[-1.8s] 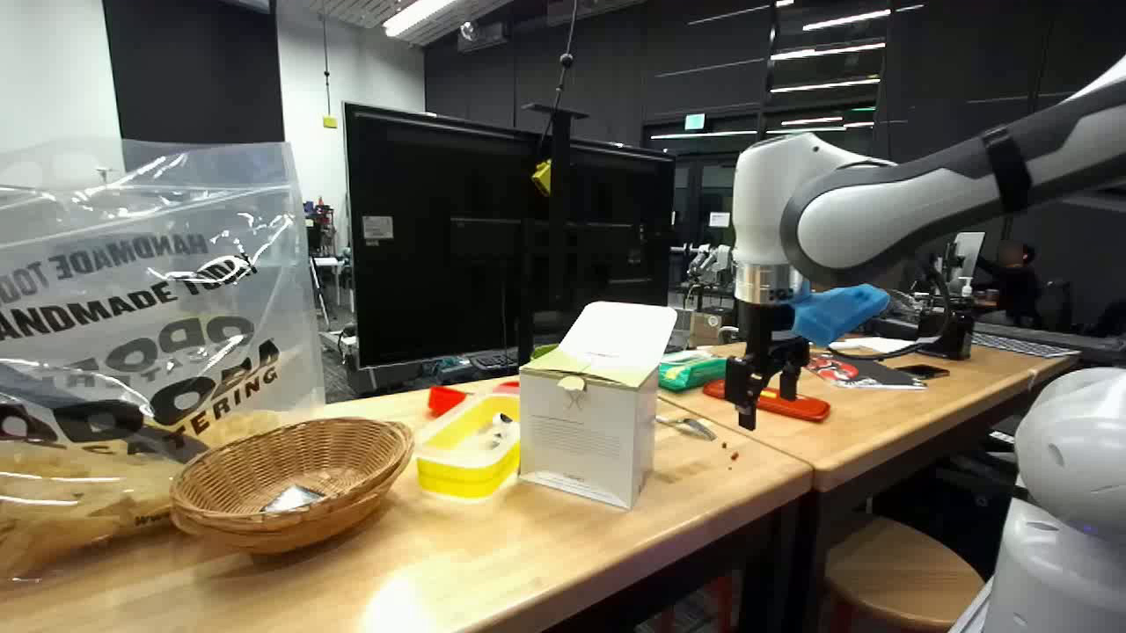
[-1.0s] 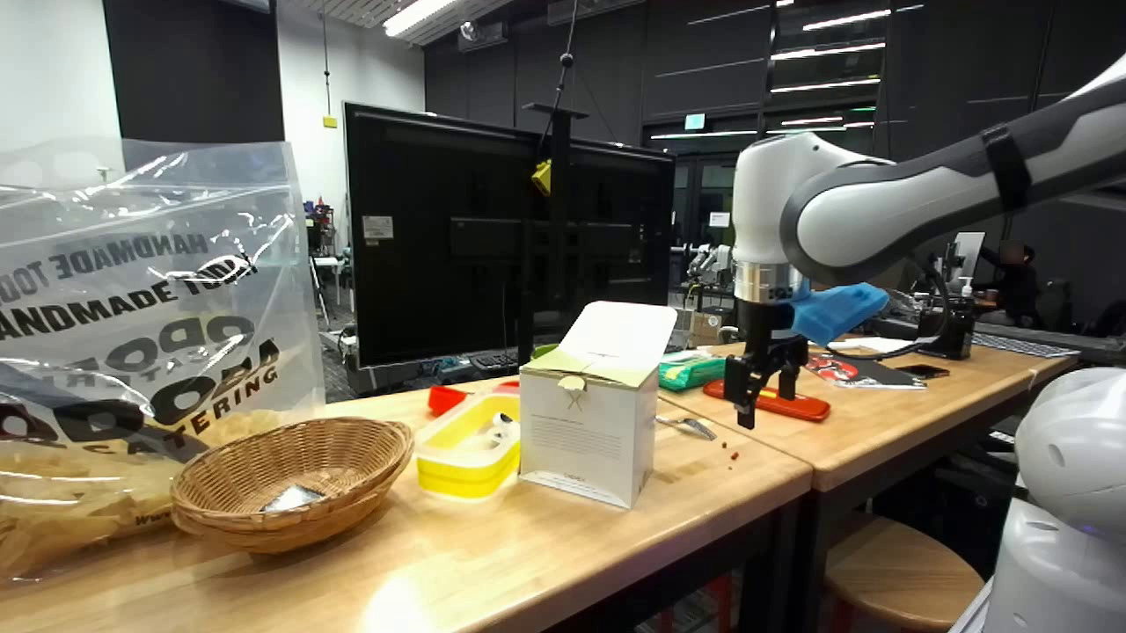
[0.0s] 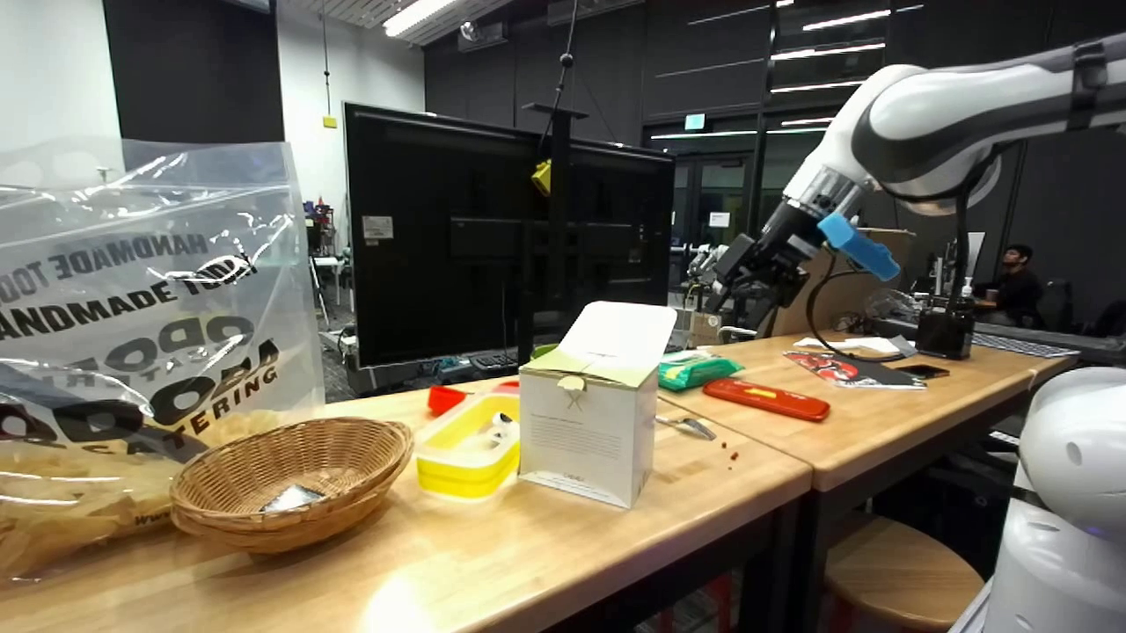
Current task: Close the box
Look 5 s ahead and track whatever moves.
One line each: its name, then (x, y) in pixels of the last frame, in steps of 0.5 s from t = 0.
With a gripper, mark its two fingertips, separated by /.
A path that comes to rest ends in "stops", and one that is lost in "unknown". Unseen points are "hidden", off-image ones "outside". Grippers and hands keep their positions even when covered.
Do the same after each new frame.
white cardboard box with lid: (593, 408) (593, 408) (593, 408) (590, 409) (588, 411) (587, 409) (588, 406) (588, 390) stops
gripper: (748, 325)/(712, 311) (750, 297)/(724, 260) (719, 295)/(709, 244) (647, 356)/(633, 303) (623, 382)/(604, 330) (631, 390)/(606, 343) (639, 371)/(611, 327) (645, 342)/(614, 302) (647, 338)/(613, 302) (649, 339)/(611, 307) (643, 346)/(603, 324)

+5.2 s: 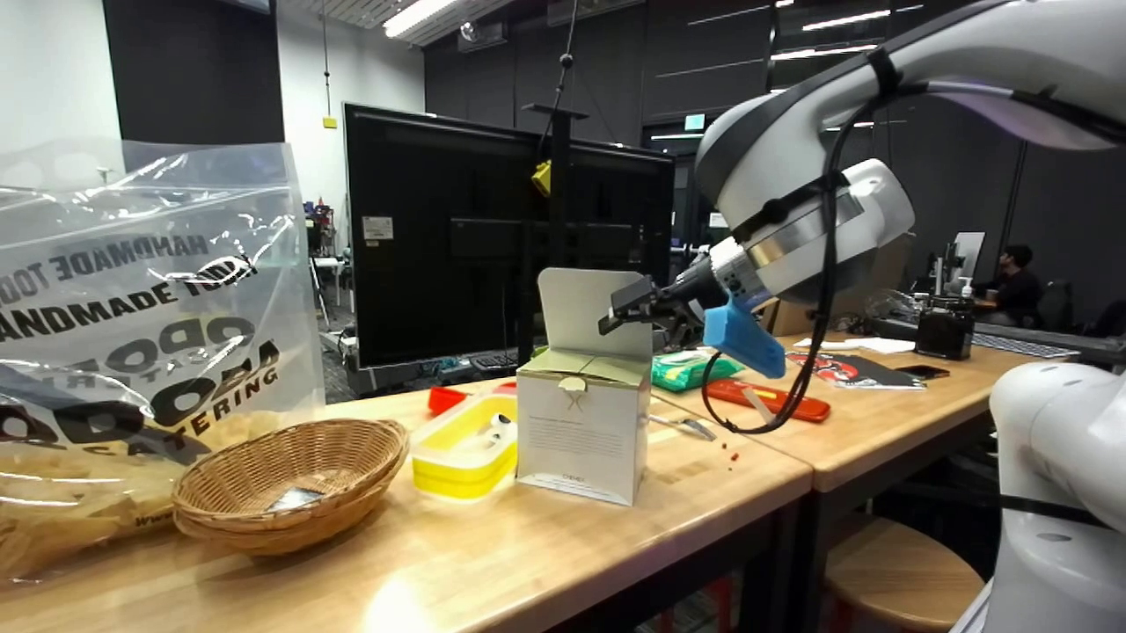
gripper: (643, 348)/(601, 329) (639, 352)/(597, 341) (641, 347)/(598, 343) (642, 344)/(599, 346) (643, 335)/(600, 340) (648, 322)/(605, 328) (650, 311)/(607, 319) (640, 302)/(598, 314) (634, 293)/(592, 309) (630, 308)/(589, 329) (628, 320)/(588, 344)

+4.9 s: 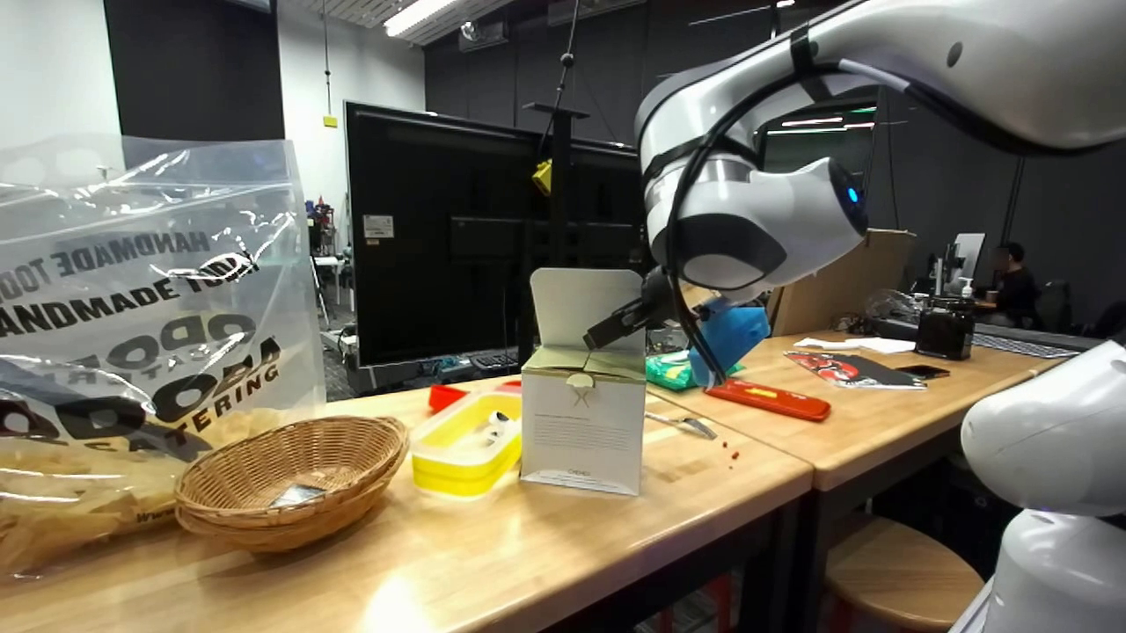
white cardboard box with lid: (584, 382) (584, 383) (584, 385) (584, 385) (584, 385) (584, 385) (584, 385) (584, 386) (583, 391) (582, 398) (581, 409)
gripper: (628, 319)/(588, 343) (626, 324)/(587, 349) (633, 327)/(594, 355) (637, 323)/(597, 350) (636, 323)/(597, 351) (635, 323)/(596, 351) (635, 323)/(596, 351) (631, 321)/(592, 350) (618, 308)/(577, 340) (611, 299)/(568, 335) (613, 332)/(573, 368)

